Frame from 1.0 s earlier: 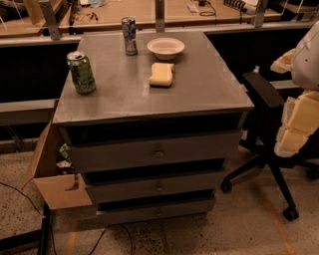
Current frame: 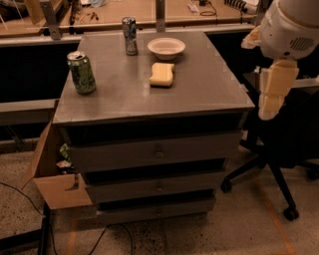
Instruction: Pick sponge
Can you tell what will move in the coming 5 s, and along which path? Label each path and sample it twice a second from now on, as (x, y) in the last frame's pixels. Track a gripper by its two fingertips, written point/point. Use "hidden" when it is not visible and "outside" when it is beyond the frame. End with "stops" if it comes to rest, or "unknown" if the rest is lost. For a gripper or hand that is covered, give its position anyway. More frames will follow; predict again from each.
robot gripper: (243, 45)/(266, 118) (218, 30)/(251, 94) (188, 26)/(234, 81) (173, 41)/(224, 85) (168, 42)/(221, 82) (158, 45)/(213, 78) (142, 52)/(200, 74) (133, 60)/(190, 74) (138, 69)/(186, 78) (151, 76)/(180, 82) (154, 76)/(178, 81)

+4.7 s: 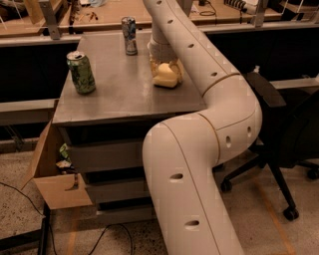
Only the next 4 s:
yellow sponge: (166, 75) (165, 75) (165, 75) (165, 76) (165, 76) (164, 73) (161, 65) stops
robot gripper: (154, 76)/(180, 82) (153, 76)/(178, 81) (153, 76)/(177, 81) (154, 76)/(177, 81) (153, 76)/(177, 81) (152, 73)/(177, 79) (150, 66)/(174, 71) (149, 65)/(173, 73) (148, 64)/(171, 74)

